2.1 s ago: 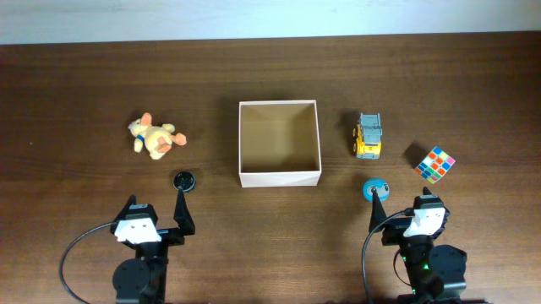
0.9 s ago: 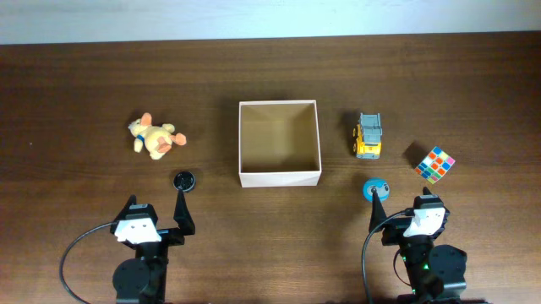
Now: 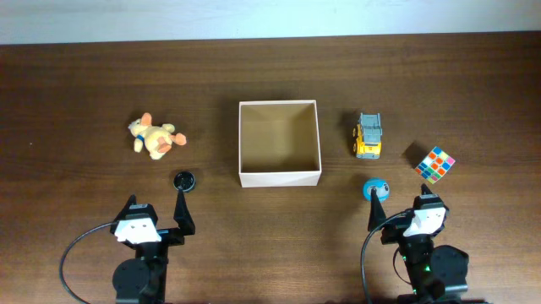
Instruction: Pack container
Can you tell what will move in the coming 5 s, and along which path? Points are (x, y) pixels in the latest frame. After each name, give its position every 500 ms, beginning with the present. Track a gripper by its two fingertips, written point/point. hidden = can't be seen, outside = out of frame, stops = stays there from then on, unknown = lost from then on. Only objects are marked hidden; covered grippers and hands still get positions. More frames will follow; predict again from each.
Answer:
robot's right gripper: (374, 191)/(418, 186) (376, 195)/(421, 187) (392, 167)/(444, 163) (369, 135)/(413, 135) (402, 126)/(439, 151) (428, 133)/(456, 167) (436, 150)/(458, 182) (427, 139)/(449, 172) (415, 149)/(442, 178) (424, 150)/(455, 177) (427, 140)/(457, 166)

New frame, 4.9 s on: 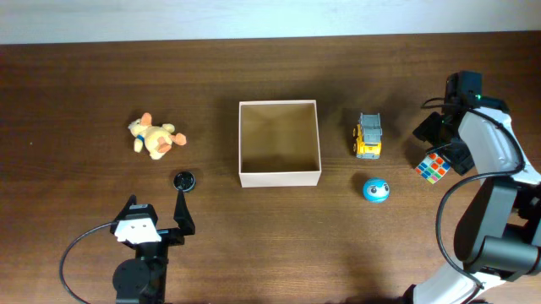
multicolored puzzle cube: (434, 165) (434, 165) (434, 165) (435, 168) (435, 169) (435, 169) (433, 168) (435, 169) (440, 172) (443, 171) (447, 167)
robot's right gripper: (428, 140)/(458, 166) (418, 148)/(446, 174) (417, 155)/(441, 176) (431, 159)/(461, 185) (416, 155)/(446, 179) (419, 154)/(441, 181) (422, 156)/(439, 178) (433, 159)/(449, 182) (437, 164)/(450, 181) (437, 164)/(450, 181) (442, 155)/(458, 170)

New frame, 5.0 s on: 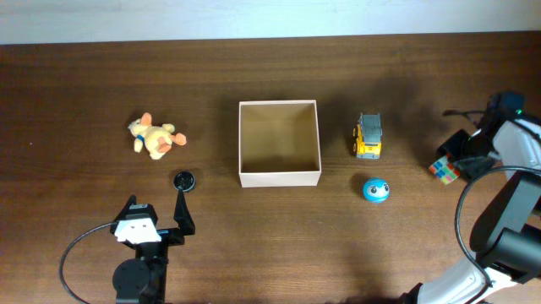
multicolored puzzle cube: (447, 167) (456, 107) hidden hidden (296, 114) (299, 115) (301, 123) (298, 126) hidden hidden hidden
robot's right gripper: (442, 155)/(458, 170) (441, 95)/(462, 106) (354, 72)/(376, 75) (284, 93)/(306, 89) (283, 105)/(305, 105) (287, 115)/(308, 115) (289, 114)/(312, 114) (288, 113)/(312, 113) (265, 117)/(280, 115) (266, 129)/(280, 126) (268, 123)/(282, 121)

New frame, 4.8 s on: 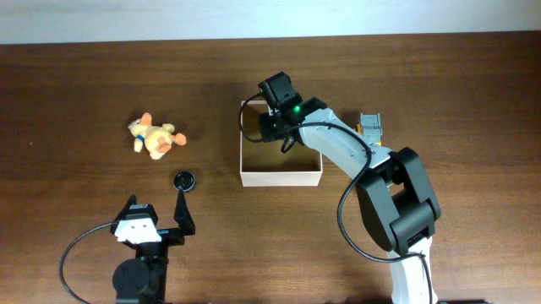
robot's right gripper: (266, 127)/(280, 124) (271, 118)/(285, 116) (266, 131)/(284, 127) (255, 93)/(284, 85) (355, 88)/(390, 92) (356, 125)/(387, 131) (347, 133)/(378, 137) (362, 142)/(388, 146) (360, 136)/(385, 138) (363, 137)/(381, 137) (362, 137)/(379, 137)

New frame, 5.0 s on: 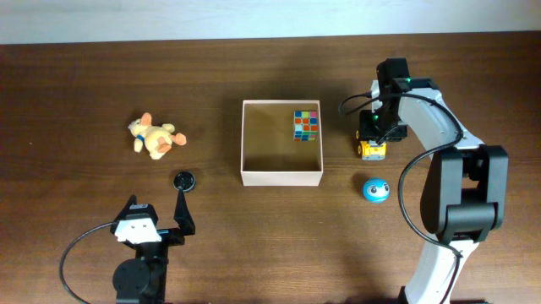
yellow and grey toy truck: (372, 138) (376, 107) (330, 103) (272, 106) (263, 117) (263, 117) (261, 119) (259, 120) (259, 126) (259, 134) (260, 142)
robot's right gripper: (362, 137)/(379, 137) (365, 106)/(383, 106) (321, 82)/(340, 79) (262, 103)/(281, 101) (252, 111)/(269, 112) (253, 114)/(270, 115) (253, 113)/(270, 114) (251, 115)/(268, 116) (244, 118)/(266, 120) (241, 118)/(268, 119) (259, 133)/(277, 133)

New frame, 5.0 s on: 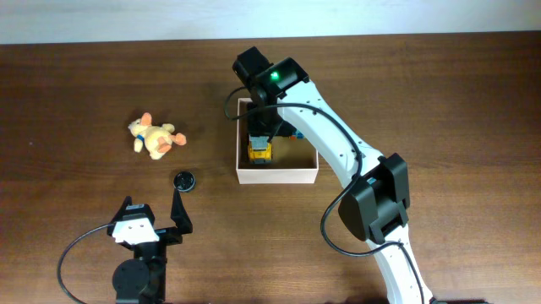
yellow and grey toy truck: (260, 142) (260, 142) (259, 140) (256, 135) (256, 134) (256, 133) (256, 133) (254, 132) (253, 132) (253, 132) (258, 131)
robot's right gripper: (259, 133)/(277, 133) (267, 143)/(284, 142) (268, 152)/(285, 150) (264, 145)/(281, 144) (277, 134)/(294, 133) (273, 124)/(290, 122) (268, 122)/(284, 120) (264, 123)/(280, 121) (266, 132)/(282, 130) (265, 132)/(281, 130) (274, 126)/(290, 125)

